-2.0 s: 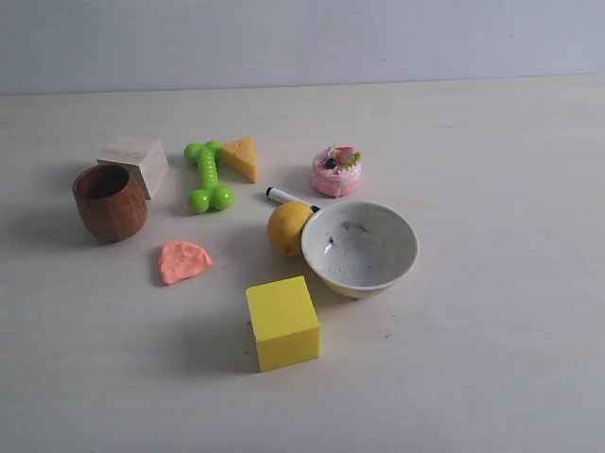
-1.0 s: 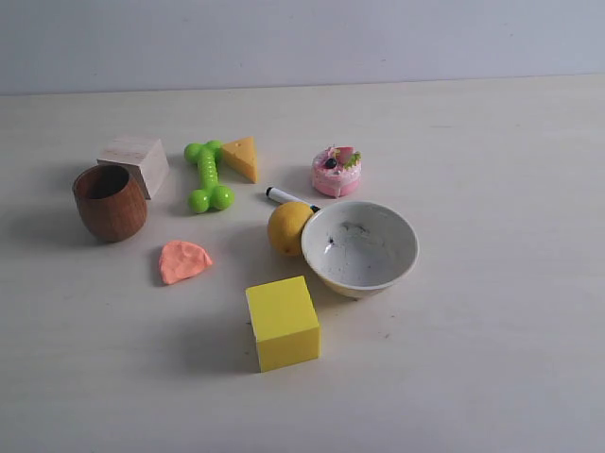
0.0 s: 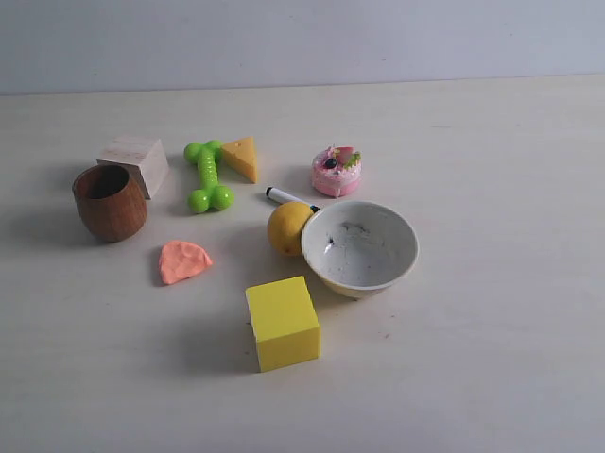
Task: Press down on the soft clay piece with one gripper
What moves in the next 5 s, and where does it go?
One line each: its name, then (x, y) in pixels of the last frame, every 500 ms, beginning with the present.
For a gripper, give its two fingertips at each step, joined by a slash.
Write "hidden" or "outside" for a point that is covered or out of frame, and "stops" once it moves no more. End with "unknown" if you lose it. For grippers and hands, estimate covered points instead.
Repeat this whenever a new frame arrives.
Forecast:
robot's left gripper: outside outside outside outside (13, 56)/(14, 56) (22, 107)/(24, 107) (102, 182)/(103, 182) (180, 213)/(181, 213) (178, 226)/(179, 226) (177, 245)/(178, 245) (186, 254)/(187, 254)

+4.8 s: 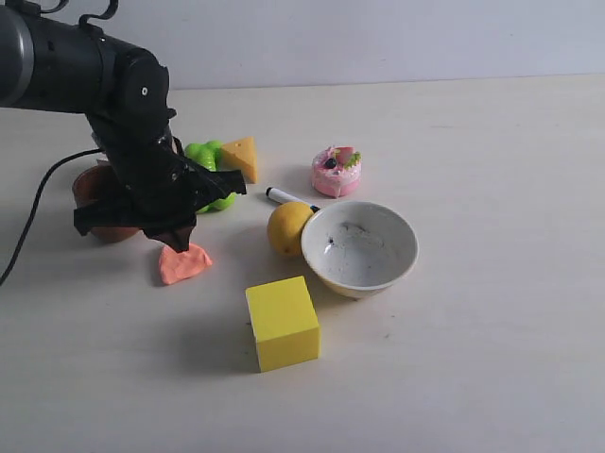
robot's left gripper: (186, 244)/(187, 244) (186, 262)/(187, 262) (188, 268)/(189, 268) (189, 271)/(190, 271) (189, 272)/(190, 272) (189, 272)/(190, 272) (186, 271)/(187, 270) (181, 270)/(194, 268) (172, 271)/(201, 266) (174, 269)/(200, 265) (177, 257)/(185, 256)

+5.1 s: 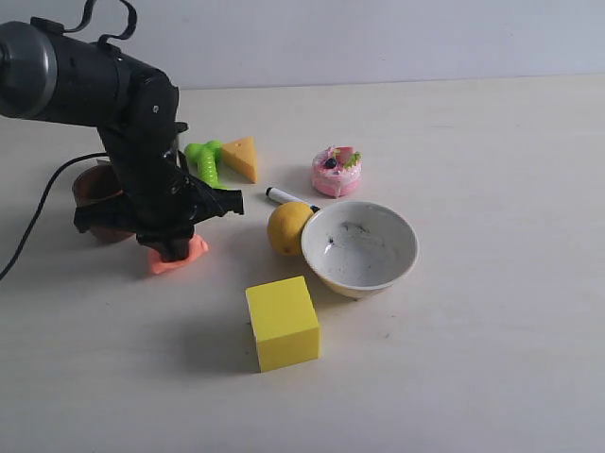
robot's left gripper: (177, 254)/(185, 253) (181, 253)/(181, 253) (171, 258)/(191, 256) (171, 258)/(199, 255) (181, 241)/(182, 241) (172, 182)/(173, 182) (80, 115)/(81, 115) (21, 84)/(22, 84) outside stops

